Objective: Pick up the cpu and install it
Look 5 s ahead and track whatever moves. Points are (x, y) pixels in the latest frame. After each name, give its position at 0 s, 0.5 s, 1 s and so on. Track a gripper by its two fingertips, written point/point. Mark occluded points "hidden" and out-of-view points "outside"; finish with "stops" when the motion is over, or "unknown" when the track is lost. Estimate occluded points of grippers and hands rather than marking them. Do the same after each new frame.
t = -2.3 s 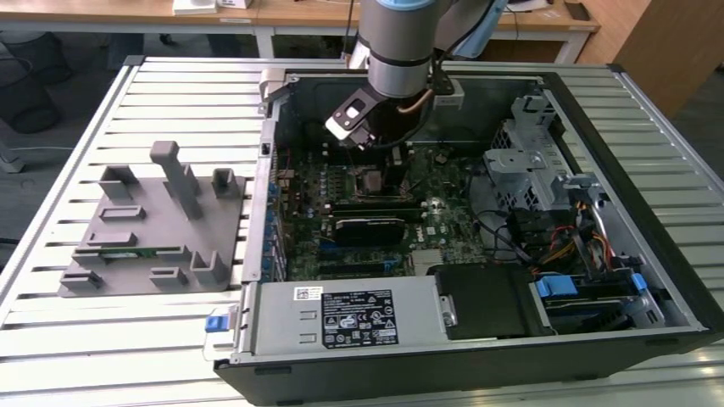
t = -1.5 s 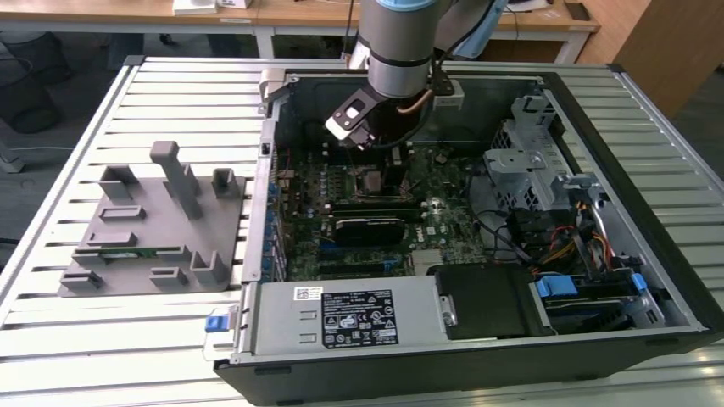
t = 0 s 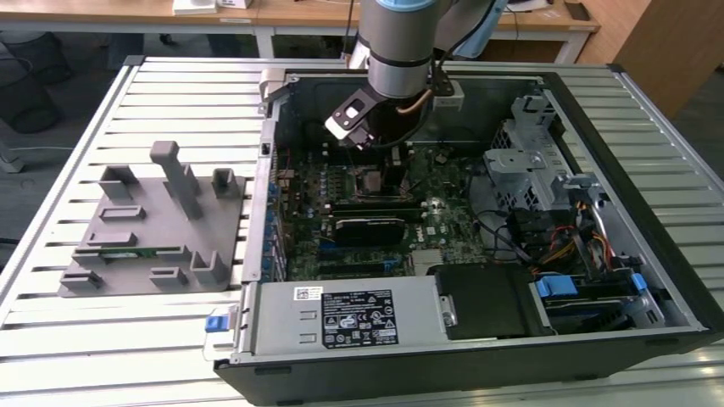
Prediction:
gripper: (385, 196)/(382, 177) (385, 196)/(382, 177) (385, 196)/(382, 177) (386, 197)/(382, 176) (386, 196)/(382, 174) (386, 194)/(383, 172) (386, 191)/(383, 172) (385, 186)/(384, 175) (385, 182)/(384, 179) stops

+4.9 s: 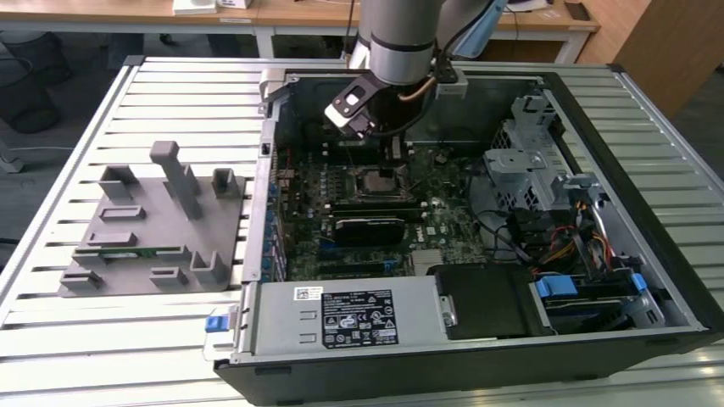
gripper: (385, 179)/(385, 179) (385, 178)/(385, 178) (385, 178)/(385, 178) (385, 177)/(385, 177) (385, 174)/(385, 174) (387, 165)/(387, 165) (388, 155)/(388, 155) (388, 157)/(388, 156) (390, 164)/(389, 163) (393, 164)/(393, 164) (397, 164)/(397, 164)

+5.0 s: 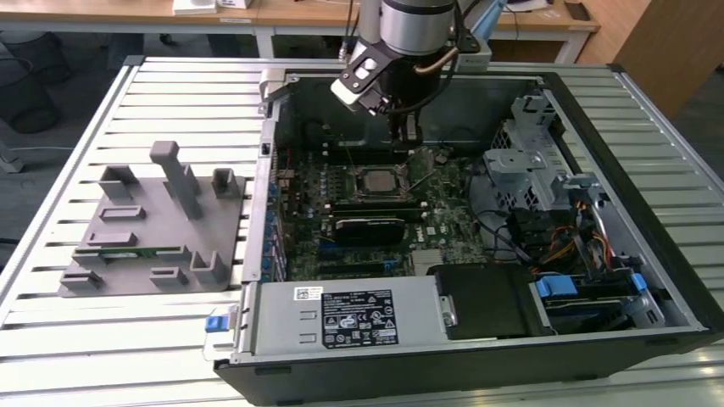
gripper: (397, 164)/(397, 164) (402, 164)/(402, 164) (410, 164)/(410, 163) (416, 163)/(416, 163) (419, 162)/(419, 162) (422, 162)/(422, 162) (425, 162)/(425, 161) (429, 161)/(428, 161) (431, 160)/(431, 160) (433, 160)/(433, 160) (437, 160)/(437, 159)

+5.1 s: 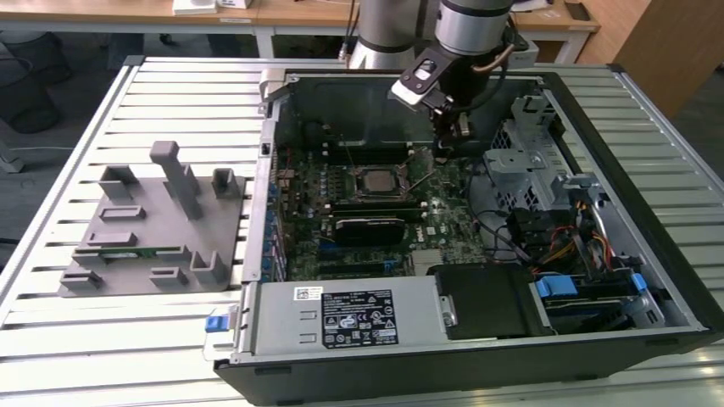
metal CPU socket retention plate: (419, 170) (419, 170) (419, 170) (419, 170) (416, 167) (411, 168) (402, 172) (393, 175) (385, 179) stops
gripper: (438, 160)/(438, 159) (440, 160)/(439, 159) (440, 161)/(440, 161) (439, 163)/(439, 163) (434, 163)/(434, 163) (423, 164)/(423, 163) (410, 165)/(410, 164) (399, 167)/(399, 167) (392, 170)/(392, 170) (387, 172)/(387, 171) (381, 173)/(381, 173)

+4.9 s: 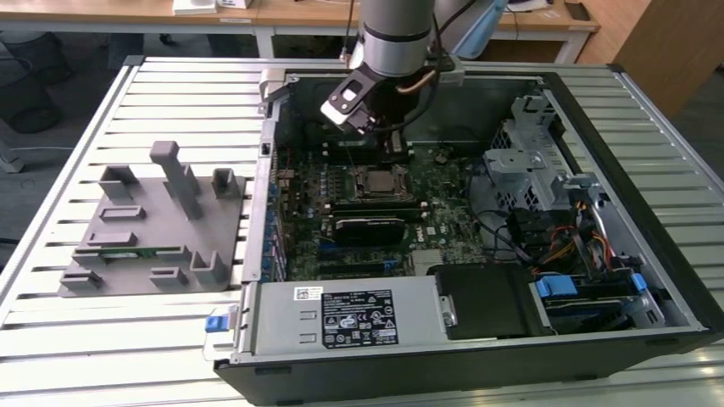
gripper: (383, 173)/(382, 172) (372, 174)/(372, 174) (365, 176)/(365, 176) (364, 180)/(364, 179) (364, 182)/(364, 182) (364, 184)/(364, 183) (366, 184)/(366, 184) (372, 184)/(372, 184) (373, 184)/(373, 183) (374, 180)/(374, 180) (378, 180)/(378, 180)

